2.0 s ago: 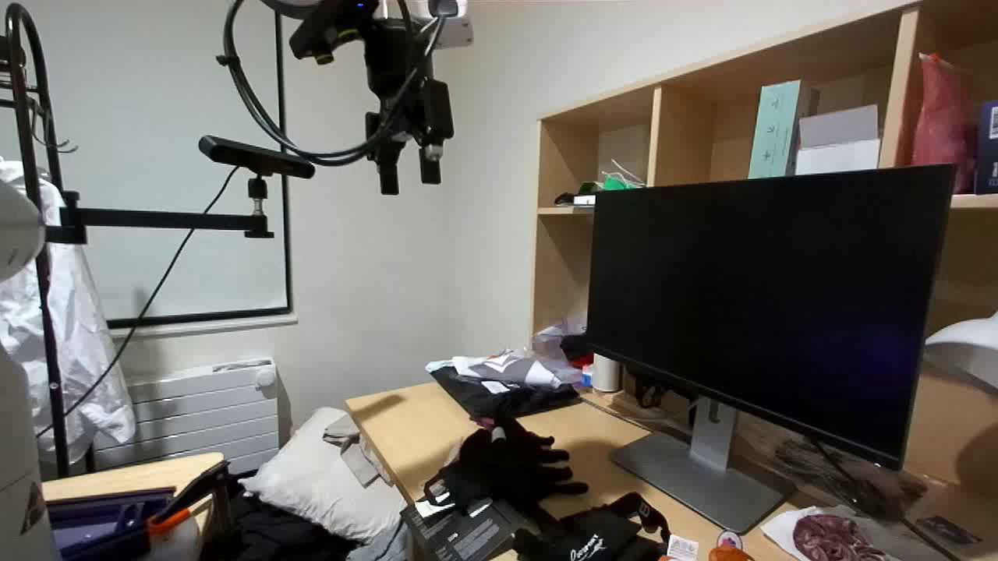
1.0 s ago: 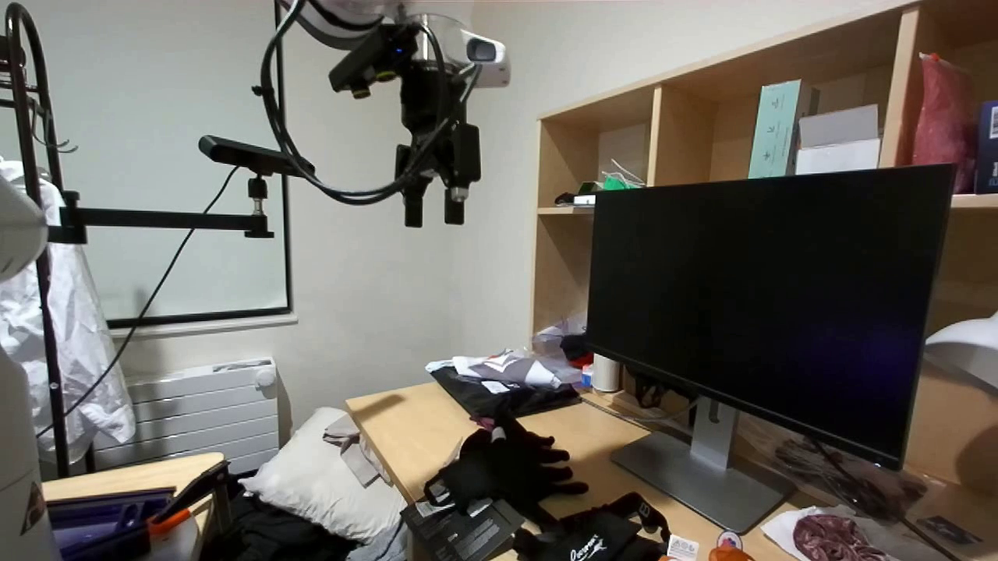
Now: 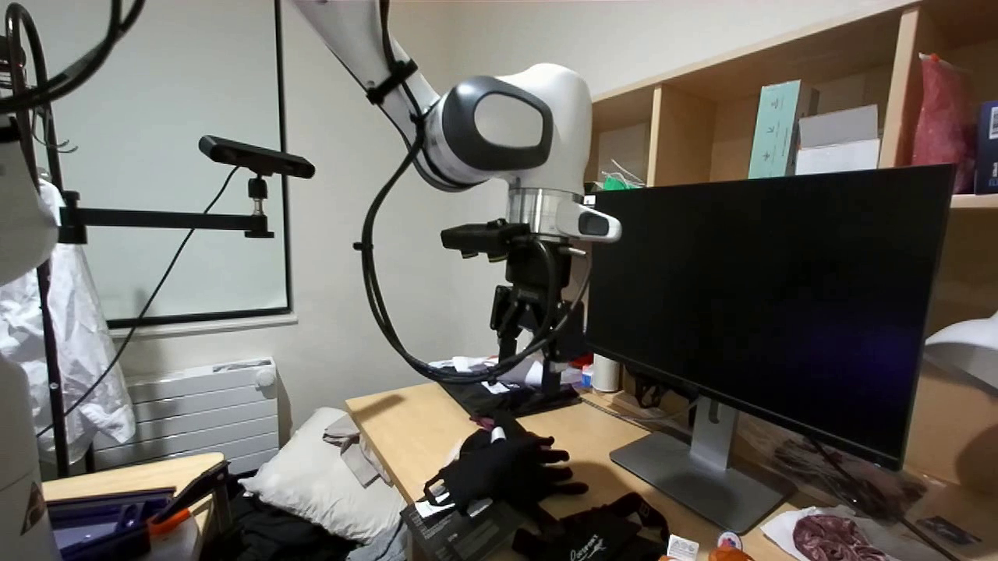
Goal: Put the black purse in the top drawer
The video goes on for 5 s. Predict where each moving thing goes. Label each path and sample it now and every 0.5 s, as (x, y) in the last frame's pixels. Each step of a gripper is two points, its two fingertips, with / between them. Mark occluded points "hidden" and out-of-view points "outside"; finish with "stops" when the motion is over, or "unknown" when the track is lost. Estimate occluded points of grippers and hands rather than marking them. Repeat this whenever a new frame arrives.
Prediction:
black purse with white logo: (597, 542) (597, 542) (597, 542) (597, 542) (597, 542) (595, 541) (586, 538) (573, 534) (565, 530) stops
gripper: (547, 390)/(507, 368) (549, 395)/(509, 373) (580, 413)/(535, 390) (609, 481)/(561, 450) (637, 534)/(587, 497) (641, 556)/(592, 516) (625, 548)/(578, 509) (613, 547)/(577, 515) (599, 539)/(585, 527) (593, 530)/(583, 522) (585, 540)/(555, 506)

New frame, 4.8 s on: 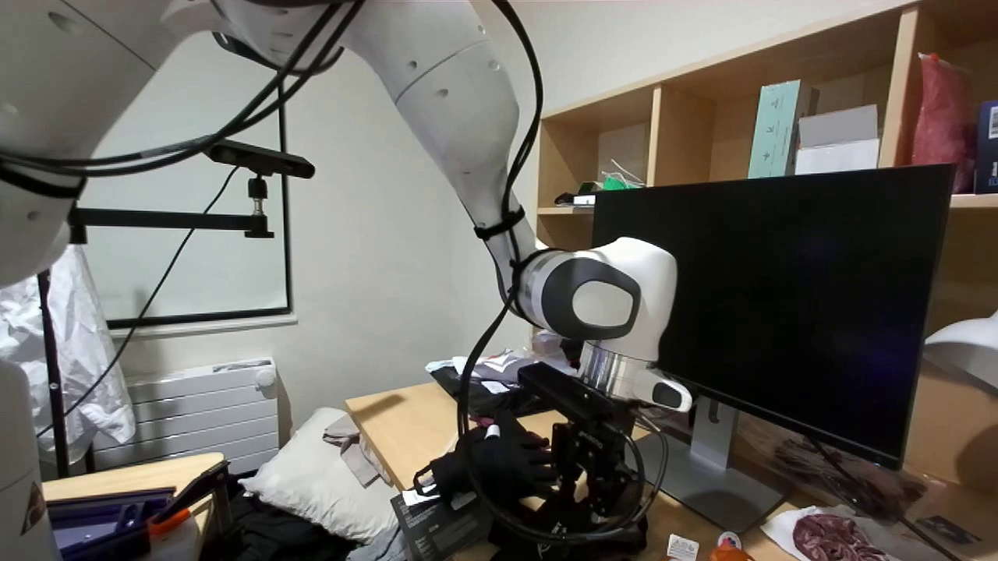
gripper: (587, 536)/(565, 513) (584, 543)/(545, 495) outside/(539, 515) outside/(544, 520) outside/(547, 532) outside/(546, 537) outside/(542, 538) outside/(538, 528) outside/(535, 524) outside/(534, 531) outside/(542, 551)

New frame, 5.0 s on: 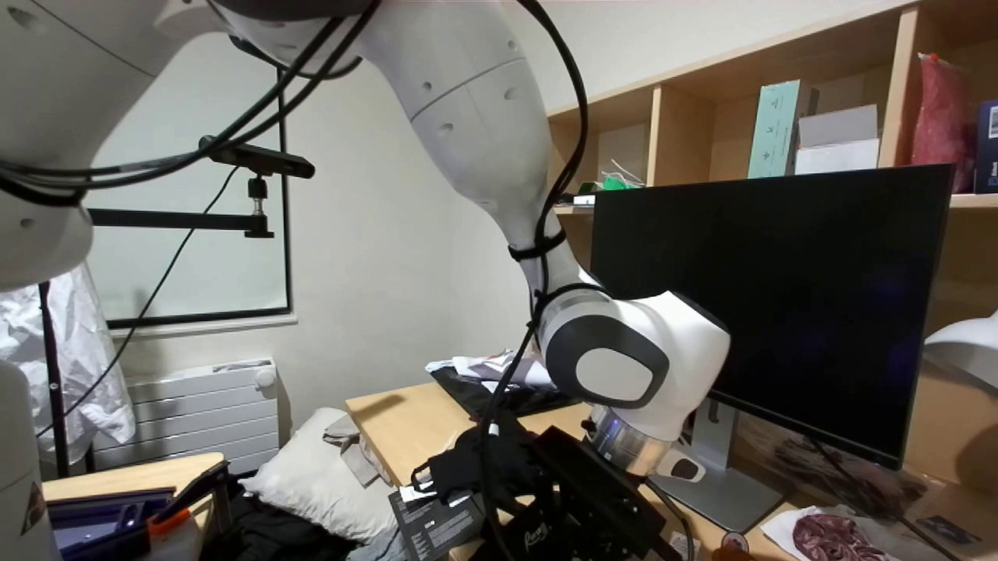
black purse with white logo: (552, 530) (555, 533) (562, 533) (570, 534) (585, 538) (596, 540) (602, 539) (610, 528) (615, 521) stops
gripper: outside/(542, 551) outside outside/(562, 559) outside/(575, 557) outside outside outside (613, 491)/(609, 488) (610, 334)/(606, 333) (613, 287)/(606, 285) (630, 311)/(593, 300)

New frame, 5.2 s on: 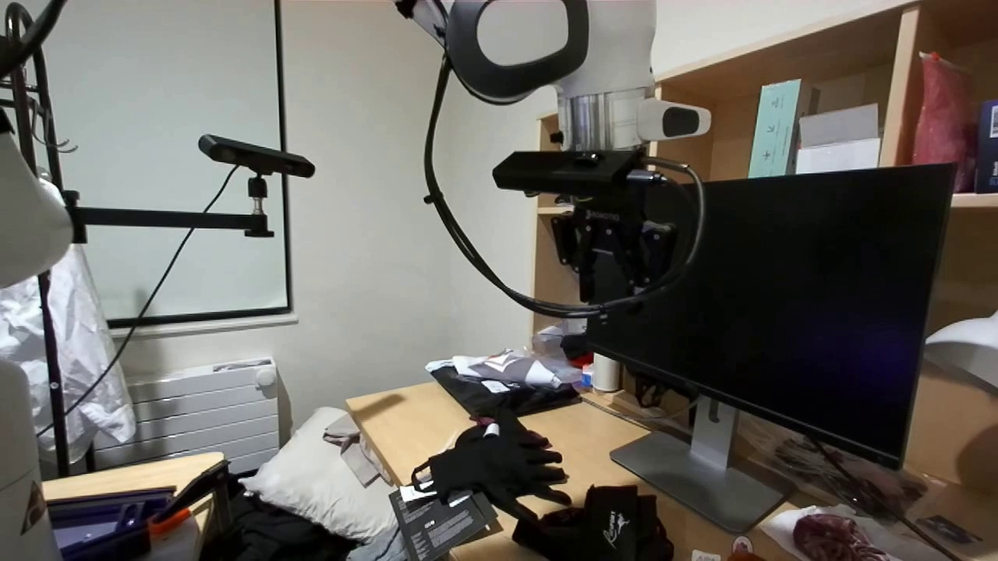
black purse with white logo: (619, 525) (619, 525) (619, 525) (619, 525) (619, 525) (619, 525) (619, 525) (620, 526) (621, 527) (619, 527) (613, 496)
gripper: (632, 314)/(590, 301) (642, 380)/(576, 359) (651, 441)/(579, 423) (636, 482)/(567, 459) (638, 484)/(568, 461) (628, 508)/(560, 489) (636, 511)/(572, 500) (641, 516)/(580, 506) (633, 520)/(601, 515) (617, 516)/(613, 515) (599, 443)/(594, 441)

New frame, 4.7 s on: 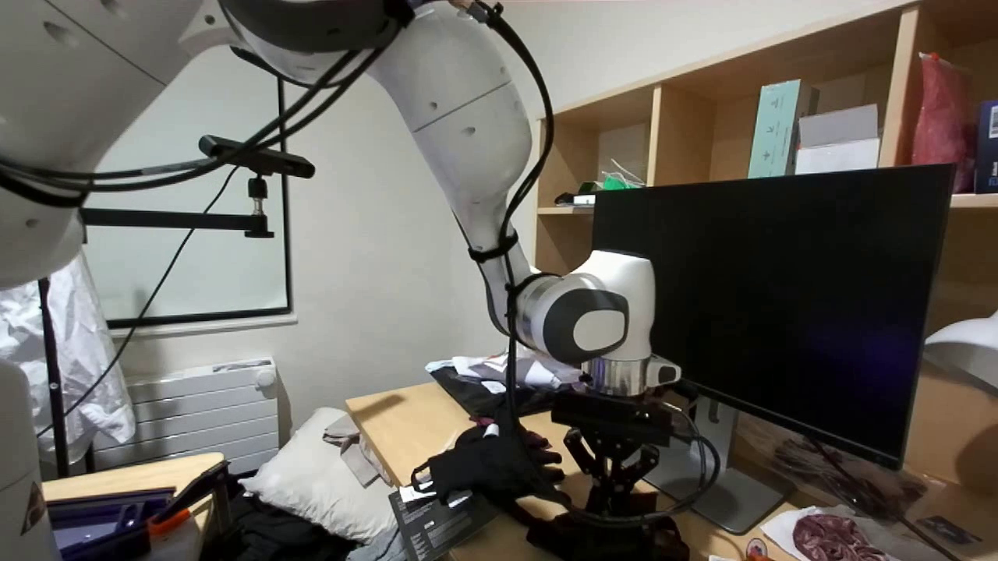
black purse with white logo: (618, 527) (611, 480) (605, 433) (609, 469) (614, 506) (640, 544) hidden hidden hidden hidden hidden
gripper: (610, 504)/(605, 503) (595, 407)/(591, 406) (613, 393)/(607, 391) (629, 485)/(622, 481) (627, 503)/(621, 499) (648, 527)/(639, 522) outside outside outside outside outside

